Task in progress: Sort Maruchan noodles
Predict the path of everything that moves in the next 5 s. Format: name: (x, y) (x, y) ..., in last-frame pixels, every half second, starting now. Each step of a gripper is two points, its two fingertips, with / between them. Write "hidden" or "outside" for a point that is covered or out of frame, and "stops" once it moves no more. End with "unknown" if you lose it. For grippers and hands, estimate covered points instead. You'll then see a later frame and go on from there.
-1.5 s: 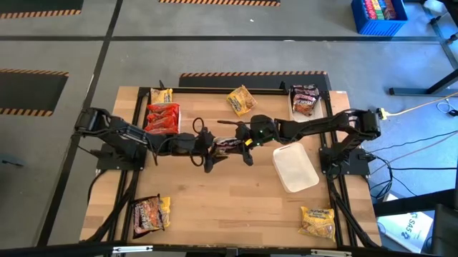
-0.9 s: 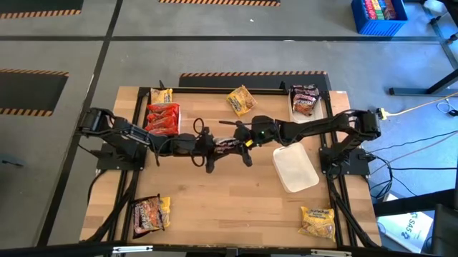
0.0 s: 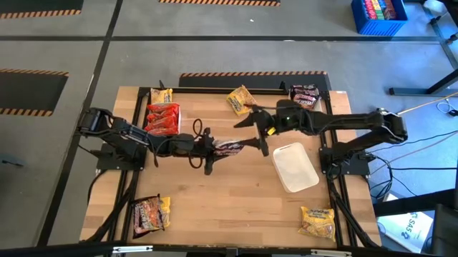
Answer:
dark ramen packet: (228, 148) (227, 147) (227, 147) (230, 145) (239, 140) (248, 135) (272, 117) (297, 100) (303, 106) (303, 111) (304, 112)
robot's right gripper: (237, 143)/(234, 129) (226, 147)/(223, 134) (228, 150)/(225, 136) (224, 153)/(222, 140) (223, 149)/(222, 144) (239, 142)/(238, 137) (274, 118)/(275, 113) (296, 103)/(298, 98) (303, 109)/(305, 104) stops

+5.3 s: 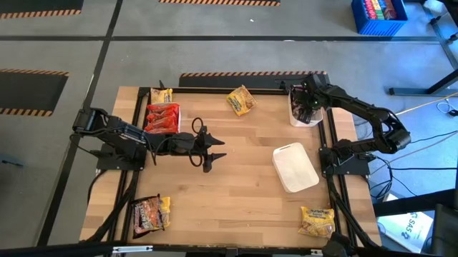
robot's left gripper: (225, 144)/(226, 154) (225, 144)/(226, 154) (225, 144)/(226, 154) (225, 144)/(226, 154) (225, 144)/(226, 154) (224, 152)/(225, 162) (199, 170)/(199, 181) (169, 177)/(170, 188) (152, 176)/(157, 183) (146, 194)/(150, 201) (152, 198)/(155, 205)
robot's right gripper: (301, 110)/(305, 102) (301, 107)/(306, 98) (302, 108)/(306, 99) (302, 105)/(308, 96) (301, 103)/(306, 94) (258, 134)/(260, 123) (249, 160)/(248, 149) (244, 162)/(243, 151) stops

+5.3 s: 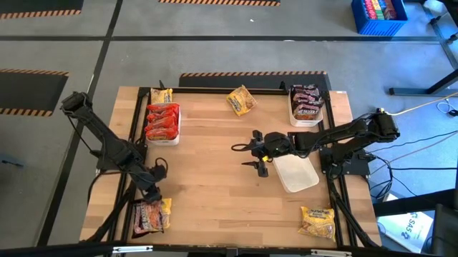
dark ramen packet: (148, 217) (147, 220) (146, 222) (160, 210) (184, 190) (191, 179) (198, 168) (205, 157) (217, 168) (231, 174) (237, 170)
yellow ramen packet: (160, 213) (159, 214) (159, 215) (175, 206) (202, 191) (199, 196) (197, 200) (195, 205) stops
robot's left gripper: (157, 194)/(160, 200) (158, 197)/(160, 202) (155, 204)/(155, 204) (165, 202)/(165, 202) (192, 183)/(192, 183) (199, 170)/(199, 170) (206, 151)/(206, 151) (207, 148)/(207, 148) (224, 164)/(224, 164) (240, 171)/(240, 175) (226, 176)/(226, 184)
robot's right gripper: (241, 163)/(240, 152) (241, 163)/(240, 151) (241, 163)/(240, 151) (240, 162)/(239, 150) (241, 163)/(240, 151) (236, 170)/(235, 159) (222, 178)/(222, 175) (213, 189)/(212, 189) (243, 177)/(243, 177) (247, 176)/(247, 172) (241, 168)/(243, 155)

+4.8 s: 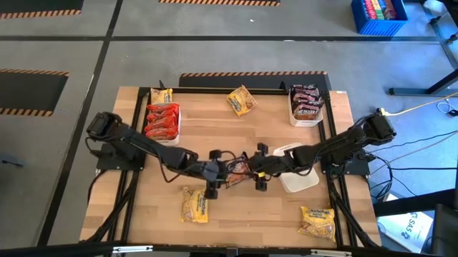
dark ramen packet: (237, 170) (238, 169) (238, 169) (238, 169) (238, 170) (238, 170) (237, 170) (237, 170) (250, 158) (274, 134) (297, 116)
robot's right gripper: (244, 173)/(245, 162) (239, 153)/(242, 141) (236, 153)/(238, 142) (232, 154)/(233, 146) (230, 164)/(231, 157) (235, 169)/(235, 163) (233, 172)/(233, 165) (234, 169)/(234, 167) (247, 160)/(247, 158) (276, 139)/(276, 138) (305, 114)/(306, 113)

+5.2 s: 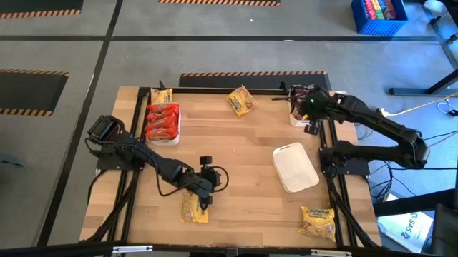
robot's right gripper: (306, 112)/(306, 111) (305, 114)/(305, 113) (306, 112)/(306, 111) (308, 113)/(308, 111) (310, 114)/(312, 106) (308, 114)/(310, 109) (314, 111)/(314, 110) (307, 124)/(312, 117) (290, 145)/(290, 137) (284, 150)/(284, 143) (283, 147)/(283, 147)

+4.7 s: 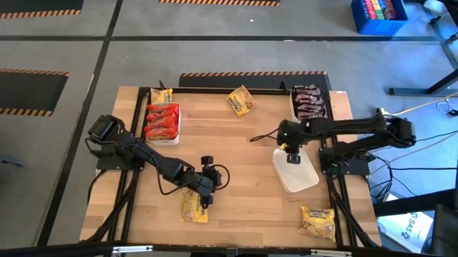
yellow ramen packet: (195, 205) (195, 205) (195, 205) (195, 205) (195, 205) (202, 208) (215, 197) (223, 184) (225, 182) (225, 180) (228, 179)
empty white plastic container: (296, 167) (283, 163) stops
robot's left gripper: (222, 176)/(222, 183) (222, 176)/(222, 183) (222, 176)/(222, 183) (222, 176)/(222, 183) (204, 184)/(204, 191) (190, 209)/(189, 216) (208, 198)/(209, 205) (218, 184)/(220, 191) (215, 187)/(216, 194) (214, 186)/(215, 192) (224, 182)/(225, 189)
robot's right gripper: (284, 150)/(284, 145) (283, 146)/(283, 146) (283, 145)/(283, 142) (281, 144)/(284, 133) (250, 168)/(249, 155) (232, 191)/(234, 181) (229, 192)/(233, 184) (228, 185)/(233, 178) (227, 183)/(232, 177) stops

